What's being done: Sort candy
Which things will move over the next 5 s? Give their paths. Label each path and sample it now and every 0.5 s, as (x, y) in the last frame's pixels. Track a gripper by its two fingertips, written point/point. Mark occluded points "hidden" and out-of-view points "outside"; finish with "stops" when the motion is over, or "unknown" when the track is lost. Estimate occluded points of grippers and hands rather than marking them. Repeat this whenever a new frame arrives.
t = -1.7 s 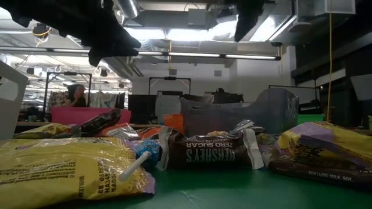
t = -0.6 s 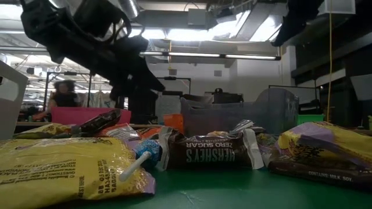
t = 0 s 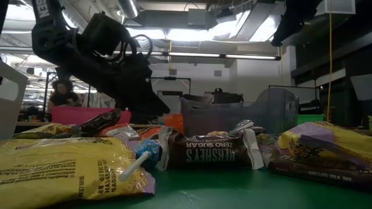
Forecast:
small red candy: hidden hidden hidden hidden (175, 91) (178, 54) (181, 41) (180, 41) (179, 41) (178, 41) (185, 45)
robot's left gripper: (163, 114)/(168, 112) (168, 129)/(172, 131) (166, 133)/(168, 135) (167, 130)/(169, 131) (166, 100)/(168, 100) (178, 47)/(180, 41) (179, 45)/(181, 37) (179, 46)/(181, 38) (179, 44)/(181, 36) (179, 45)/(181, 37) (179, 49)/(181, 36)
robot's right gripper: (275, 37)/(273, 43) (274, 37)/(273, 43) (274, 36)/(273, 42) (274, 36)/(273, 42) (268, 31)/(267, 38) (229, 15)/(226, 17) (198, 28)/(192, 24) (184, 38)/(179, 32) (182, 43)/(177, 37) (181, 41)/(178, 38) (183, 46)/(180, 43)

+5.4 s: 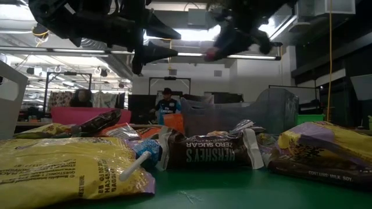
small red candy: (211, 55) (257, 79) (304, 103) hidden hidden hidden hidden hidden hidden hidden hidden
yellow candy packet: hidden hidden hidden hidden hidden hidden hidden (155, 85) (168, 83) (191, 79) (214, 76)
robot's left gripper: (178, 52)/(181, 38) (178, 52)/(181, 38) (178, 52)/(181, 39) (178, 54)/(179, 42) (144, 104)/(140, 100) (114, 129)/(106, 132) (114, 134)/(111, 135) (144, 101)/(144, 101) (185, 46)/(185, 46) (220, 53)/(220, 53) (218, 73)/(220, 71)
robot's right gripper: (216, 57)/(212, 54) (292, 83)/(286, 83) (309, 103)/(303, 101) (306, 104)/(295, 99) (307, 104)/(294, 98) (307, 104)/(294, 98) (308, 104)/(295, 98) (312, 85)/(300, 84) (333, 59)/(320, 70) outside/(353, 65) outside

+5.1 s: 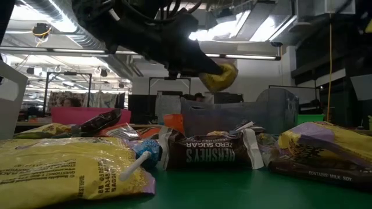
yellow candy packet: (219, 75) (219, 76) (224, 74) (221, 113) (224, 118) (226, 123) (228, 127) stops
yellow candy packet: hidden hidden hidden hidden hidden hidden hidden hidden (312, 71) (244, 59) (237, 76)
robot's left gripper: (218, 74)/(221, 71) (217, 75)/(220, 72) (219, 73)/(224, 64) (212, 84)/(220, 74) (212, 84)/(220, 74) (212, 84)/(220, 74) (212, 83)/(220, 74) (194, 72)/(198, 64) (144, 78)/(144, 69) (85, 96)/(87, 92) (68, 98)/(71, 96)
robot's right gripper: outside outside outside outside outside outside outside outside (292, 63)/(292, 63) (236, 52)/(236, 52) (234, 57)/(234, 57)

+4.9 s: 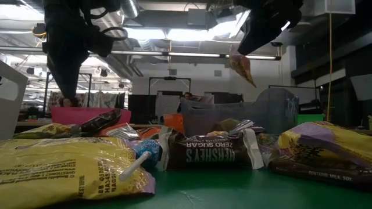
yellow candy packet: (241, 66) (222, 117) (219, 127) stops
yellow candy packet: (46, 131) (46, 131) (46, 131) (46, 131) (47, 131) (65, 121) (132, 78) (188, 56) (211, 78) (209, 106) (205, 120)
robot's left gripper: (68, 98)/(71, 96) (54, 97)/(60, 97) (44, 100)/(54, 102) (42, 121)/(57, 123) (47, 129)/(57, 130) (61, 126)/(61, 126) (128, 78)/(128, 78) (199, 41)/(199, 41) (213, 77)/(213, 77) (211, 85)/(218, 80) (211, 86)/(218, 80)
robot's right gripper: (234, 57)/(234, 57) (234, 57)/(233, 58) (242, 65)/(239, 64) (243, 65)/(240, 64) (243, 65)/(239, 64) (243, 65)/(240, 64) (270, 80)/(265, 78) (305, 85)/(297, 86) (344, 74)/(330, 79) outside outside

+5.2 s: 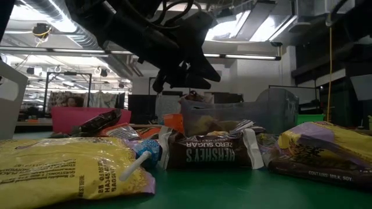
robot's left gripper: (211, 86)/(218, 80) (211, 86)/(218, 80) (211, 86)/(219, 80) (211, 85)/(219, 79) (211, 85)/(219, 79) (211, 84)/(219, 78) (208, 45)/(214, 37) (177, 38)/(181, 33) (153, 44)/(154, 39) (150, 47)/(151, 42) (120, 72)/(123, 68)
robot's right gripper: outside outside outside outside outside outside outside (268, 69)/(262, 65) (213, 72)/(212, 69) (196, 92)/(196, 89) (196, 97)/(198, 90)

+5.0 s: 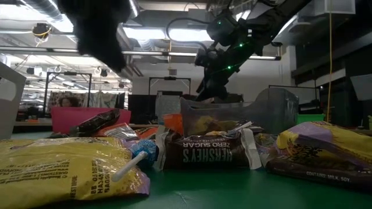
dark-wrapped chocolate bar: (69, 135) (69, 135) (69, 135) (67, 135) (66, 135) (69, 104) (76, 56) (20, 35) hidden hidden hidden
robot's left gripper: (120, 72)/(123, 68) (90, 90)/(97, 88) (84, 113)/(92, 113) (80, 136)/(88, 139) (81, 138)/(84, 139) (102, 118)/(104, 118) (98, 65)/(98, 64) outside outside outside (124, 2)/outside
robot's right gripper: (196, 97)/(198, 90) (197, 98)/(198, 90) (196, 97)/(198, 90) (197, 97)/(198, 90) (201, 93)/(202, 85) (219, 70)/(220, 64) (248, 64)/(245, 60) (260, 67)/(255, 64) stops

